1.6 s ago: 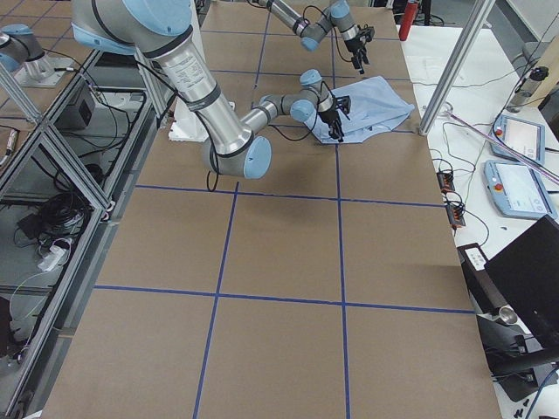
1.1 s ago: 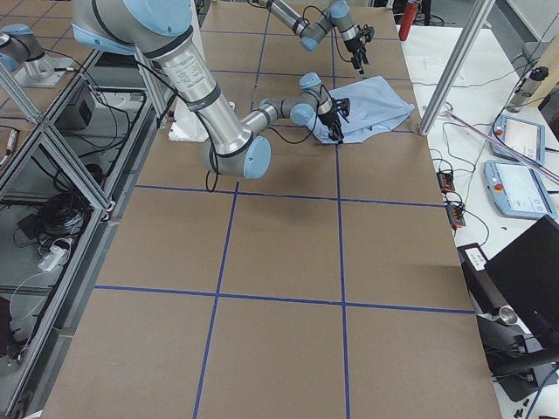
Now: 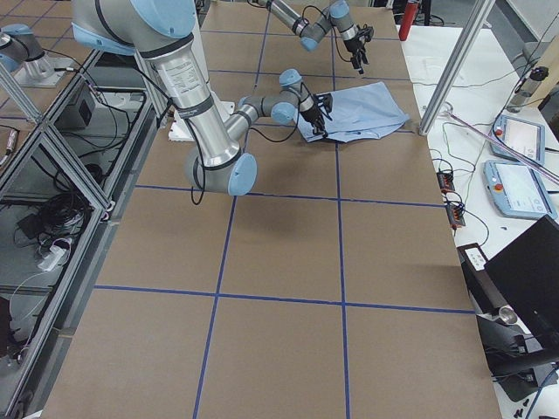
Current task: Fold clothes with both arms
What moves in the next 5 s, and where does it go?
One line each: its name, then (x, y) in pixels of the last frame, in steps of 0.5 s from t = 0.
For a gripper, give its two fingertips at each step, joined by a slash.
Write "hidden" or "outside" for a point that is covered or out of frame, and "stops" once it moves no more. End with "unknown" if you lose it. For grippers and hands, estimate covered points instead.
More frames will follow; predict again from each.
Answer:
light blue shirt: (352, 113) (339, 121) (327, 129) (321, 133) (321, 133) (321, 133) (321, 133) (321, 133) (320, 133) (319, 135) (318, 137)
robot's right gripper: (325, 136)/(325, 137) (289, 145)/(289, 145) (283, 145)/(283, 149) (271, 129)/(273, 142) (261, 134)/(266, 141) (263, 138)/(267, 142) (266, 140)/(269, 142) (268, 141)/(268, 141) (272, 141)/(272, 142) (268, 157)/(268, 157) (264, 161)/(264, 163)

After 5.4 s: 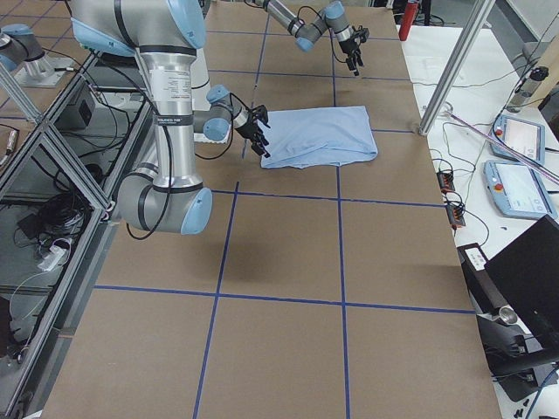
robot's left gripper: (361, 67)/(357, 76) (361, 67)/(357, 77) (360, 68)/(356, 77) (359, 68)/(355, 77) (358, 68)/(354, 77) (358, 68)/(354, 78) (357, 69)/(353, 78) (357, 70)/(353, 79) (350, 72)/(348, 79) (315, 82)/(314, 84) (280, 98)/(282, 100)
robot's right gripper: (268, 147)/(269, 157) (285, 140)/(290, 150) (311, 136)/(315, 142) (337, 136)/(339, 141) (340, 141)/(341, 144) (341, 144)/(341, 144) (347, 152)/(347, 152) (346, 149)/(349, 153) (338, 132)/(345, 146) (319, 129)/(321, 148) (304, 148)/(302, 170)

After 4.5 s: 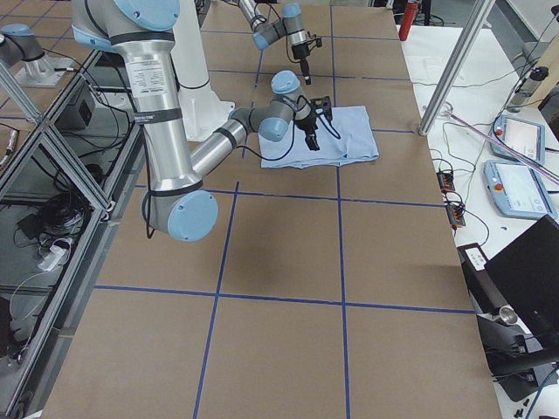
robot's left gripper: (312, 83)/(311, 85) (278, 98)/(280, 101) (260, 106)/(263, 108) (258, 109)/(260, 112) (262, 110)/(265, 113) (263, 112)/(266, 115) (262, 114)/(265, 117) (262, 115)/(265, 118) (264, 117)/(264, 118) stops
robot's right gripper: (318, 130)/(320, 148) (304, 148)/(301, 170) (305, 150)/(299, 171) (304, 150)/(298, 171) (304, 150)/(298, 171) (304, 151)/(297, 172) (304, 152)/(298, 173) (304, 152)/(298, 173) (304, 152)/(298, 173) (301, 153)/(294, 172) (293, 155)/(284, 169)

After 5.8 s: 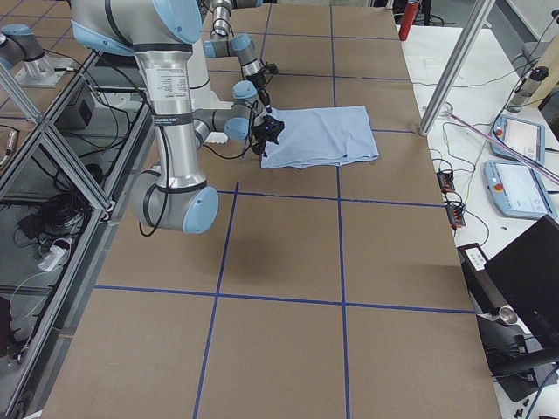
light blue shirt: (318, 137) (318, 137) (318, 137) (318, 137) (318, 137) (318, 136) (318, 135) (315, 130) (310, 130) (304, 129) (301, 130)
robot's left gripper: (270, 113)/(270, 113) (270, 113)/(270, 113) (270, 111)/(270, 111) (271, 111)/(271, 111) (270, 111)/(270, 111) (270, 111)/(270, 111) (271, 110)/(271, 110) (268, 95)/(268, 95) (258, 73)/(258, 73) (280, 76)/(280, 76) (303, 85)/(303, 85)
robot's right gripper: (277, 145)/(267, 156) (270, 146)/(260, 157) (268, 149)/(259, 160) (270, 150)/(261, 159) (272, 148)/(263, 158) (270, 150)/(267, 154) (270, 150)/(269, 151) (267, 130)/(266, 131) (254, 106)/(253, 107) (270, 111)/(269, 112) (297, 126)/(296, 127)

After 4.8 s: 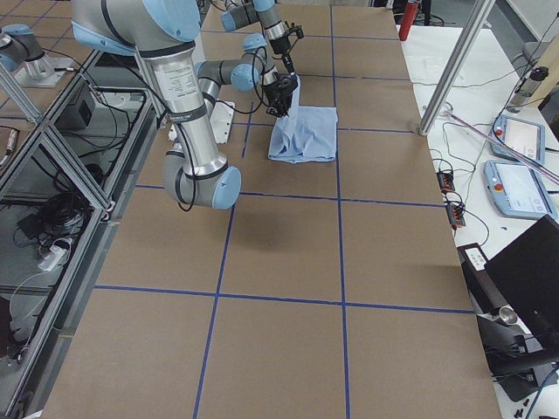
robot's left gripper: (295, 81)/(295, 81) (315, 93)/(315, 94) (323, 105)/(323, 105) (323, 105)/(324, 109) (321, 94)/(320, 103) (320, 94)/(319, 102) (320, 94)/(319, 102) (320, 94)/(319, 101) (320, 94)/(319, 102) (320, 106)/(320, 115) (322, 109)/(323, 119)
robot's right gripper: (288, 121)/(287, 122) (308, 131)/(308, 132) (318, 142)/(318, 143) (323, 139)/(320, 143) (322, 123)/(315, 137) (309, 129)/(306, 141) (312, 133)/(310, 145) (327, 137)/(324, 149) (357, 139)/(355, 151) (371, 127)/(369, 141) (371, 125)/(369, 140)

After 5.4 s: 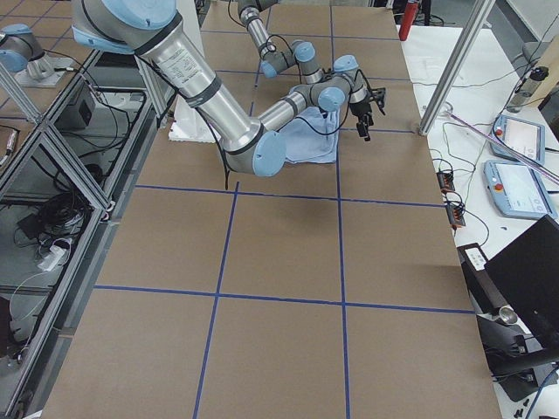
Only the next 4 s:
light blue shirt: (307, 135) (309, 134) (311, 132) (312, 132) (312, 132) (312, 132) (317, 128) stops
robot's left gripper: (327, 107)/(328, 117) (342, 99)/(343, 110) (349, 94)/(350, 105) (350, 96)/(353, 105) (343, 108)/(345, 112) (342, 111)/(342, 111) (348, 104)/(348, 104) (350, 99)/(351, 102) (352, 69)/(350, 78)
robot's right gripper: (371, 127)/(368, 141) (370, 128)/(368, 142) (369, 128)/(366, 143) (367, 128)/(364, 143) (367, 128)/(364, 143) (367, 128)/(364, 143) (367, 129)/(364, 143) (365, 130)/(362, 145) (368, 143)/(369, 160)

